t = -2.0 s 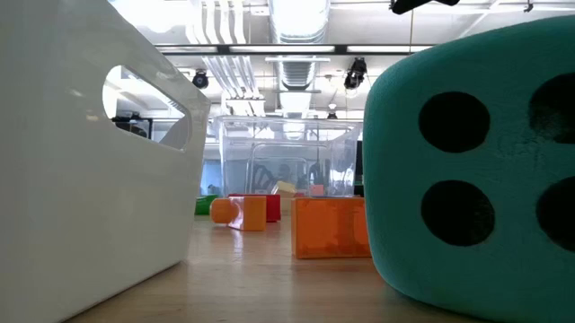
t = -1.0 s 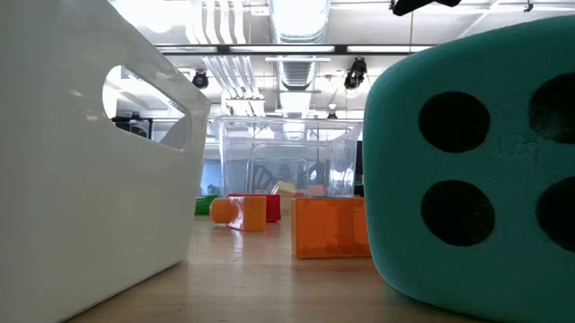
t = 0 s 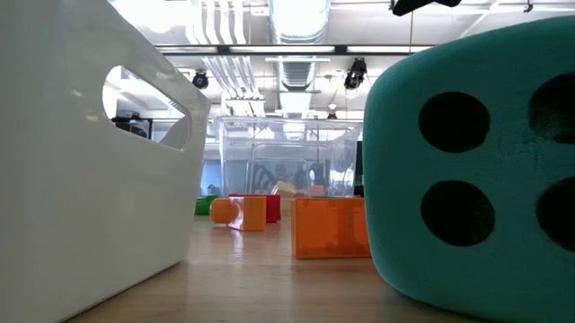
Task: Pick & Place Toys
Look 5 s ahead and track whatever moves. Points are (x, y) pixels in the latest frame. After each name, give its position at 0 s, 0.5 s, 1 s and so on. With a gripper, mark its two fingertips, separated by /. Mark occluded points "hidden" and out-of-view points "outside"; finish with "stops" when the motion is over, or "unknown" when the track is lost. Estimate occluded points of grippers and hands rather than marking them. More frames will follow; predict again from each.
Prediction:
red foam die: hidden hidden hidden hidden hidden hidden (173, 38) (243, 13) (258, 2) (256, 0) hidden
robot's left gripper: outside outside outside outside outside (64, 52)/(63, 51) (175, 7)/(175, 6) outside outside outside outside
robot's right gripper: outside/(397, 12) outside/(393, 4) outside/(393, 4) outside/(393, 4) outside/(392, 4) outside/(375, 3) outside outside outside outside outside

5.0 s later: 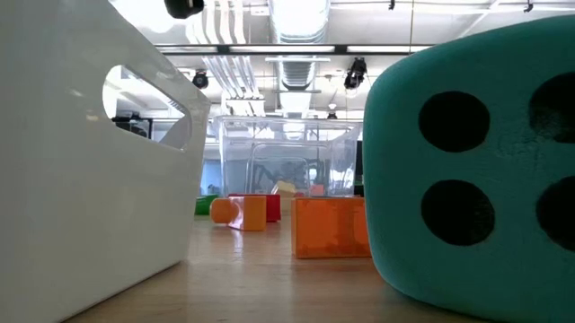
red foam die: hidden hidden (270, 2) (335, 4) (462, 4) hidden hidden hidden hidden hidden hidden
robot's left gripper: outside outside outside outside outside outside (216, 2)/outside (216, 3)/outside (214, 8)/outside stops

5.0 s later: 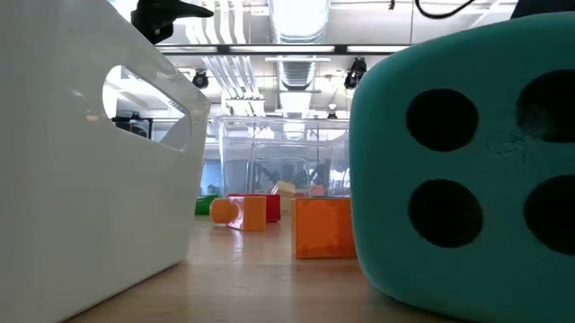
robot's left gripper: (212, 10)/outside (211, 10)/outside (208, 16)/outside (207, 16)/outside (188, 34)/outside (142, 56)/(154, 11) (126, 51)/(120, 7) (122, 55)/(113, 13) stops
robot's right gripper: outside outside outside outside (498, 6)/(527, 57) (344, 94)/(389, 121) (295, 145)/(346, 167) (312, 183)/(364, 188) (316, 190)/(366, 193) (317, 189)/(367, 191) (312, 191)/(362, 193)

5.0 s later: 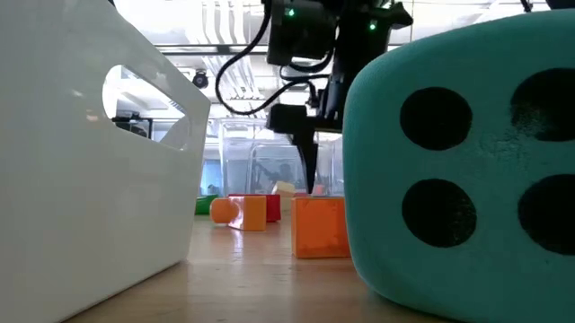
red toy block: hidden hidden hidden hidden (299, 86) (288, 54) (283, 81) (276, 109) (276, 127) (276, 144) (293, 154)
robot's left gripper: (122, 54)/(112, 12) (122, 55)/(111, 12) (127, 50)/(115, 7) (125, 51)/(113, 6) (125, 50)/(112, 6) (125, 49)/(113, 4) (124, 49)/(114, 3) (127, 47)/outside stops
robot's right gripper: (311, 194)/(361, 196) (320, 214)/(365, 212) (333, 217)/(355, 216) (316, 183)/(339, 185) (291, 69)/(310, 76) (282, 52)/(296, 60) (271, 80)/(285, 88) (262, 101)/(275, 110) (260, 125)/(273, 133) (266, 143)/(279, 151) (284, 160)/(299, 166)

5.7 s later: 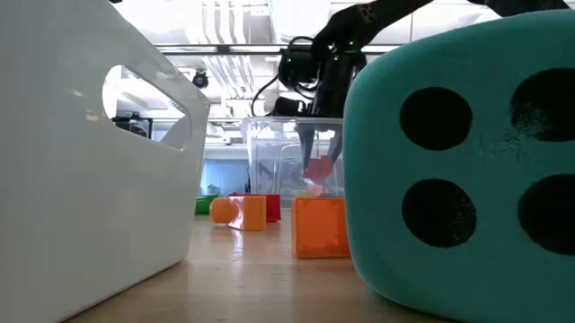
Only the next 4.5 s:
red toy block: (317, 168) (320, 180) (320, 193) stops
robot's right gripper: (307, 170)/(323, 174) (311, 182)/(325, 184) (318, 183)/(320, 183) (312, 180)/(323, 182) (298, 135)/(324, 146) (302, 43)/(328, 66) (329, 65)/(367, 87) (319, 149)/(361, 155) (321, 192)/(354, 190) (330, 226)/(365, 225)

